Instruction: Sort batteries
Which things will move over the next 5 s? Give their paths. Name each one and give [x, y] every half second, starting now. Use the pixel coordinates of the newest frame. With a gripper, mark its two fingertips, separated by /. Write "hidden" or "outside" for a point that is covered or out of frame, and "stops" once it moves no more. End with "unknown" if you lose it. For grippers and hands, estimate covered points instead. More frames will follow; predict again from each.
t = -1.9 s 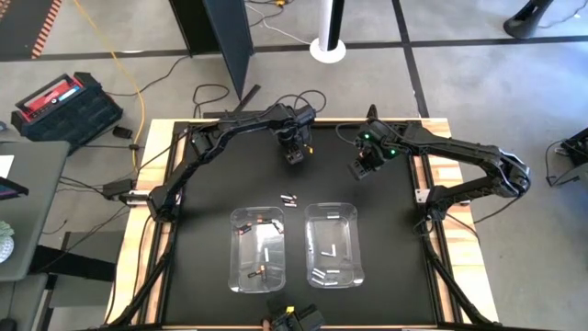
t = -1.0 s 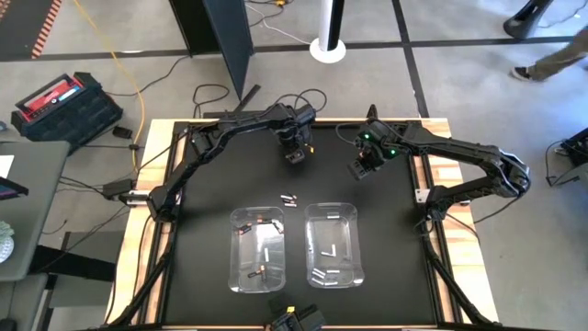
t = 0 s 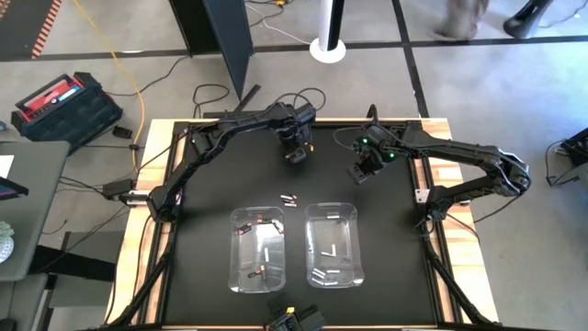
left gripper: [294, 160]/[292, 154] [298, 161]/[297, 155] [307, 177]/[305, 172] [319, 227]/[318, 221] [327, 254]/[327, 248] [325, 260]/[326, 255] [324, 267]/[325, 262] [324, 268]/[326, 263] [326, 268]/[328, 261] [326, 268]/[329, 258] [326, 260]/[328, 250]
right gripper: [354, 179]/[360, 174] [355, 179]/[361, 174] [359, 179]/[366, 174] [365, 187]/[371, 182] [367, 190]/[373, 185] [369, 190]/[375, 184] [371, 189]/[377, 184] stops

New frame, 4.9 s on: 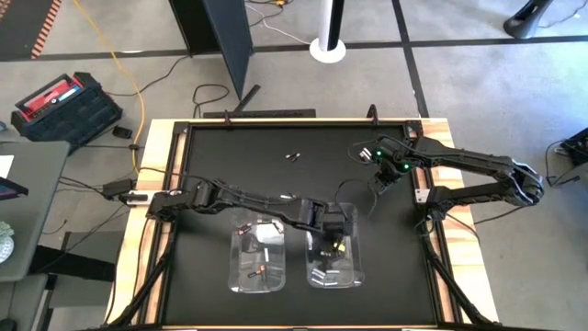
silver battery: hidden [335, 244] [334, 242] [333, 239] [332, 234] [331, 227] [329, 223] stops
left gripper: [326, 264]/[329, 255] [322, 232]/[323, 222] [297, 190]/[299, 182] [275, 156]/[277, 150] [260, 155]/[264, 148] [258, 157]/[261, 149] [262, 158]/[265, 148] [263, 160]/[269, 149] [263, 165]/[272, 155] stops
right gripper: [374, 190]/[380, 185] [372, 190]/[379, 185] [365, 179]/[371, 174] [359, 166]/[365, 161] [355, 146]/[362, 142] [359, 142]/[366, 138] [362, 148]/[369, 144] [361, 154]/[370, 149] stops

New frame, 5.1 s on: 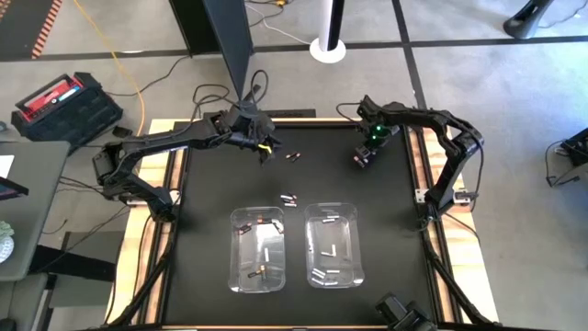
left gripper: [262, 165]/[273, 155] [262, 165]/[273, 155] [262, 166]/[273, 156] [261, 169]/[272, 159] [257, 179]/[270, 171] [230, 194]/[247, 176] [218, 201]/[235, 179] [216, 204]/[234, 183] stops
right gripper: [365, 156]/[372, 152] [368, 154]/[373, 150] [373, 153]/[379, 149] [380, 157]/[386, 152] [379, 182]/[384, 177] [353, 231]/[359, 227] [338, 257]/[344, 254] [332, 266]/[337, 262] [327, 272]/[334, 268] [326, 267]/[335, 262] [338, 233]/[347, 229]

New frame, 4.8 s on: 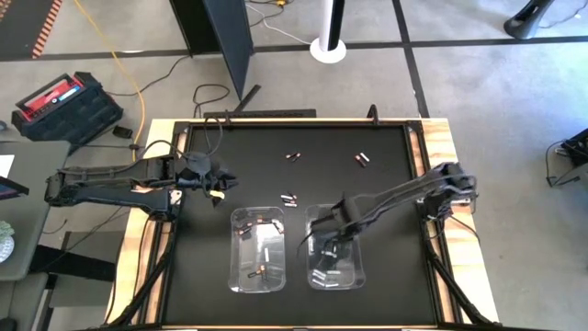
right gripper: [326, 258]/[335, 255] [356, 195]/[364, 191] [369, 160]/[377, 156] [363, 158]/[372, 153] [356, 161]/[368, 155] stops

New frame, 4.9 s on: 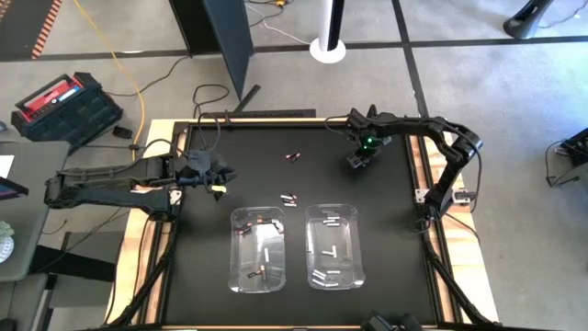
silver battery: [333, 225] [333, 225] [333, 225] [333, 225] hidden hidden hidden hidden hidden hidden [334, 237]
silver battery: [364, 157] hidden hidden hidden hidden hidden hidden hidden hidden hidden [330, 250]
right gripper: [358, 162]/[365, 157] [362, 161]/[367, 156] [355, 190]/[361, 186] [349, 220]/[354, 216] [338, 243]/[343, 240] [323, 263]/[329, 260] [324, 267]/[331, 264] [324, 270]/[333, 267] [337, 243]/[345, 239] [353, 208]/[360, 203] [358, 177]/[366, 172]

